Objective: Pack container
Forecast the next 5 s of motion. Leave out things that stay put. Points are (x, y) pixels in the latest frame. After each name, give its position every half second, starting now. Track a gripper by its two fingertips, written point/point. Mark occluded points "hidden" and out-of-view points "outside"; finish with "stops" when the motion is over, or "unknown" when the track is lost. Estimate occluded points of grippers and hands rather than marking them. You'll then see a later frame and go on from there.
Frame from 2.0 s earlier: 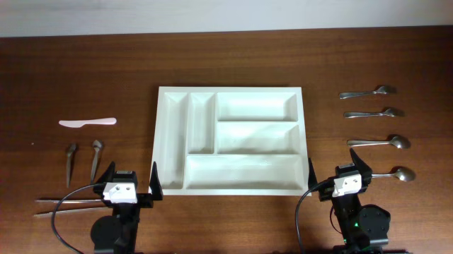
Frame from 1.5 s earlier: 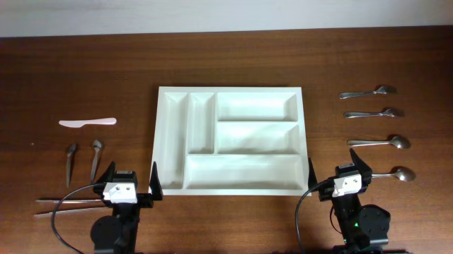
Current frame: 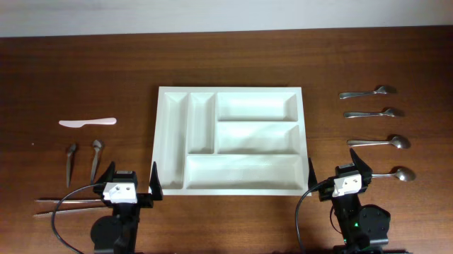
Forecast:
robot's right gripper: (311, 159)/(349, 150) (310, 156)/(349, 147) (327, 142)/(371, 135) (345, 108)/(395, 103) (418, 115)/(442, 155) (423, 140)/(431, 178) (402, 148)/(411, 180) (381, 160)/(392, 191) (378, 156)/(389, 187) (377, 158)/(389, 189) (380, 164)/(387, 183)

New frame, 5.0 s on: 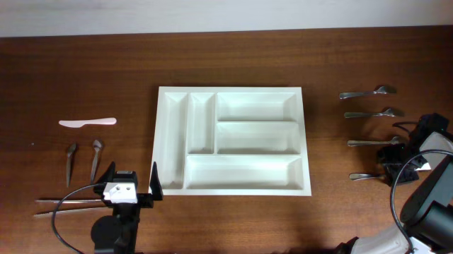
large metal spoon: (382, 174) (384, 173) (388, 170) (354, 124) (313, 99) (280, 110) (263, 110) (258, 109) stops
robot's right gripper: (380, 164)/(387, 183) (383, 172)/(384, 176) (388, 173)/(388, 173) (381, 117)/(381, 117) (310, 96)/(310, 97) (277, 111)/(277, 111) (266, 104)/(267, 110) (286, 70)/(297, 101) (394, 101)/(405, 134) (382, 128)/(396, 156) (377, 135)/(392, 162)

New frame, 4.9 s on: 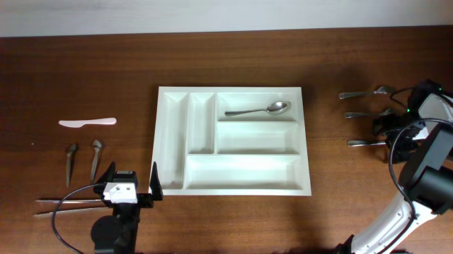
large metal spoon: (379, 143) (379, 143) (379, 143) (373, 119) (332, 99) (285, 101) (276, 108) stops
robot's right gripper: (377, 136)/(391, 163) (379, 135)/(391, 157) (380, 140)/(384, 148) (381, 144)/(381, 144) (326, 93)/(326, 93) (275, 97)/(276, 98) (274, 88)/(280, 104) (322, 77)/(331, 100) (366, 82)/(385, 109) (378, 100)/(394, 126) (375, 103)/(387, 130)

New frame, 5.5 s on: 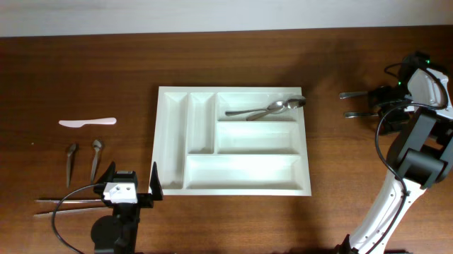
metal fork: (374, 113) (375, 118) (378, 119) (349, 108) (291, 116) (266, 122) (260, 138) (258, 147) stops
robot's right gripper: (372, 107)/(383, 133) (377, 117)/(378, 121) (379, 121)/(379, 121) (355, 104)/(355, 104) (289, 117)/(289, 117) (263, 122)/(264, 124) (262, 122)/(264, 128) (287, 78)/(305, 104) (329, 81)/(329, 81) (325, 93)/(325, 93) (313, 94)/(313, 94)

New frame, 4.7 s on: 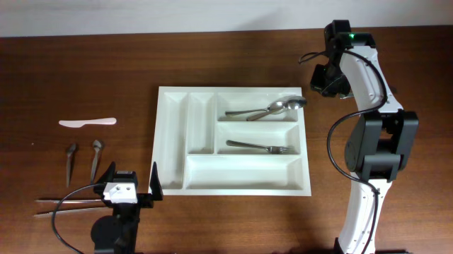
large metal spoon: (276, 109) (276, 109) (276, 109) (276, 109) (275, 109) (273, 109) (273, 109) (272, 109) (272, 107) (271, 107) (267, 108)
robot's right gripper: (323, 94)/(323, 94) (311, 94)/(311, 94) (311, 99)/(311, 99) (310, 100)/(310, 100) (306, 101)/(306, 101) (305, 102)/(305, 102) (304, 102)/(304, 102) (303, 102)/(303, 102) (302, 97)/(302, 97) (302, 95)/(302, 95) (294, 96)/(294, 96)

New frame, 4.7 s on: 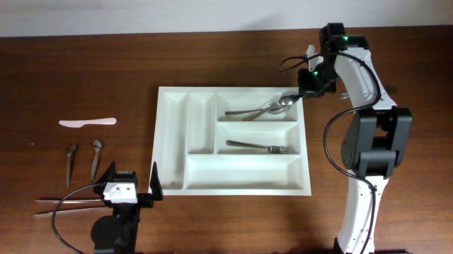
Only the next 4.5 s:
large metal spoon: (258, 109) (251, 111) stops
large metal spoon: (271, 107) (264, 109) (264, 109) (264, 108) (264, 108) (264, 108) (264, 108) (260, 110) (257, 113) (256, 114)
robot's right gripper: (300, 95)/(300, 95) (293, 96)/(293, 96) (294, 93)/(294, 93) (294, 89)/(294, 89) (294, 89)/(294, 89) (290, 90)/(290, 90) (288, 90)/(288, 90) (287, 93)/(287, 93) (286, 95)/(286, 95) (301, 57)/(331, 68)

